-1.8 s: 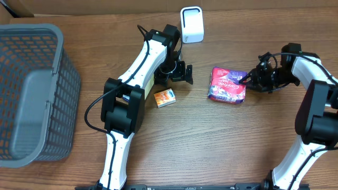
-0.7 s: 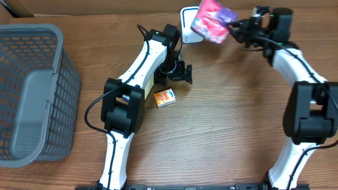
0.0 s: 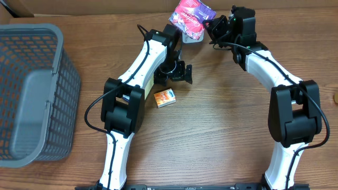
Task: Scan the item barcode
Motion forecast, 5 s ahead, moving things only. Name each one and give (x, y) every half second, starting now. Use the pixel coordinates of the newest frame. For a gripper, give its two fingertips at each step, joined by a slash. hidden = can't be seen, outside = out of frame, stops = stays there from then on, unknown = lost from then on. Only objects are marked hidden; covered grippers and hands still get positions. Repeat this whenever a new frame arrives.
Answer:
pink and purple Carefree pack: (192, 17) (193, 17) (266, 24) (330, 60) (335, 66) (337, 72) (337, 74) (337, 74) hidden hidden hidden
robot's left gripper: (167, 85)/(190, 82) (167, 85)/(190, 82) (167, 85)/(190, 82) (167, 85)/(190, 82) (167, 86)/(189, 83) (167, 85)/(190, 83) (167, 80)/(190, 76) (146, 70)/(173, 67) (136, 92)/(164, 89) (153, 91)/(168, 89) (156, 89)/(156, 89)
robot's right gripper: (204, 23)/(204, 23) (206, 23)/(206, 23) (278, 33)/(278, 33) outside outside outside outside outside (282, 24)/(296, 41) (246, 30)/(265, 43) (246, 43)/(262, 55)

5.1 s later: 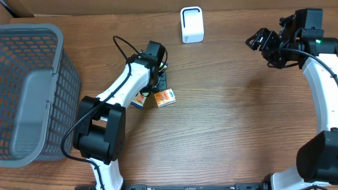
small orange tissue pack: (165, 98) (165, 99) (173, 110) (173, 110) (173, 110) (176, 110) (195, 102) stops
robot's left gripper: (155, 88)/(155, 88) (158, 97)/(158, 97) (171, 106)/(171, 106) (179, 99)/(179, 99) (159, 103)/(159, 103) (172, 112)/(172, 112) (195, 99)/(195, 99) (184, 84)/(184, 84) (150, 86)/(166, 76) stops
robot's right gripper: (246, 43)/(262, 55) (246, 49)/(261, 61) (245, 51)/(261, 63) (242, 61)/(258, 73) (217, 63)/(234, 72) (216, 63)/(233, 72) (217, 65)/(234, 74) (218, 73)/(233, 81) (195, 100)/(208, 109) (198, 102)/(208, 110) (198, 104)/(206, 111)

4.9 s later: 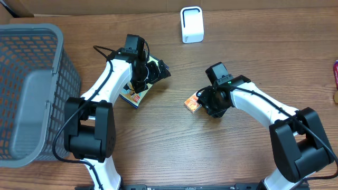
small orange tissue pack: (195, 102) (195, 102) (195, 102) (189, 87) (191, 80) (192, 76) (191, 77) (191, 73) (192, 69) hidden hidden
robot's right gripper: (199, 105)/(207, 112) (197, 104)/(204, 110) (198, 106)/(198, 106) (194, 88)/(194, 88) (197, 82)/(197, 82) (197, 77)/(197, 77) (195, 78)/(195, 78) (193, 76)/(193, 76) (217, 65)/(217, 65) (218, 23)/(218, 23) (205, 11)/(205, 11)

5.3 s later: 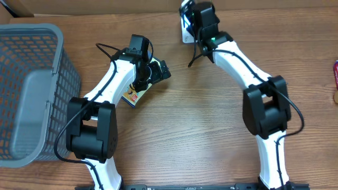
yellow printed packet with blue edges: (139, 78) (139, 78) (139, 78) (139, 78) (139, 78) (139, 78) (139, 78) (139, 78) (142, 79) (154, 81) (161, 95)
robot's left gripper: (148, 86)/(168, 76) (148, 87)/(168, 76) (147, 87)/(168, 77) (147, 87)/(168, 77) (147, 88)/(168, 77) (147, 87)/(168, 77) (154, 85)/(175, 77) (133, 73)/(154, 69) (139, 87)/(151, 86) (170, 99)/(174, 101) (168, 83)/(171, 84)
robot's right gripper: (200, 16)/(200, 16) (200, 15)/(200, 15) (255, 12)/(255, 12) outside outside outside outside outside (292, 15)/(304, 33) (261, 22)/(278, 37) (223, 32)/(242, 43)

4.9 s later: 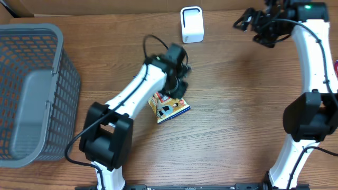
yellow printed packet with blue edges: (161, 95) (162, 94) (165, 93) (165, 93) (165, 93) (167, 97) (174, 117) (171, 114) (168, 109) (178, 100) (196, 90)
robot's left gripper: (175, 93)/(177, 94) (140, 85)/(140, 85) (167, 95)/(167, 95) (175, 95)/(175, 95) (144, 74)/(144, 74) (153, 83)/(153, 83) (159, 101)/(159, 101) (148, 93)/(148, 93) (140, 89)/(140, 89) (145, 92)/(150, 89) (163, 94)/(174, 90)
robot's right gripper: (232, 28)/(250, 40) (199, 56)/(218, 64) (199, 58)/(219, 66) (200, 63)/(220, 71) (201, 60)/(222, 67) (201, 61)/(222, 67) (202, 68)/(222, 76) (186, 95)/(186, 95) (173, 113)/(173, 113) (188, 95)/(188, 95) (208, 82)/(208, 82)

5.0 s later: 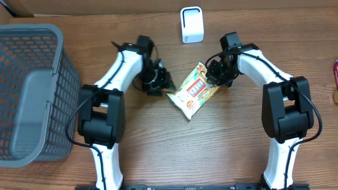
yellow printed packet with blue edges: (196, 90) (198, 89) (200, 88) (201, 82) (191, 79) (191, 79) (187, 80) (191, 80) (195, 79) (213, 68) (236, 70)
robot's left gripper: (163, 94)/(174, 90) (174, 97)/(188, 91) (176, 95)/(189, 88) (177, 82)/(177, 82) (161, 78)/(166, 75) (163, 83)/(171, 80) (164, 83)/(166, 82) (156, 76)/(158, 75) (161, 73)/(167, 71) (159, 74)/(165, 72) (156, 75)/(163, 72)
robot's right gripper: (208, 82)/(208, 82) (210, 81)/(211, 81) (211, 76)/(221, 82) (216, 73)/(234, 83) (214, 66)/(232, 75) (198, 64)/(216, 69) (205, 76)/(206, 76) (213, 80)/(213, 80) (217, 79)/(217, 79) (237, 59)/(237, 59) (256, 59)/(256, 59)

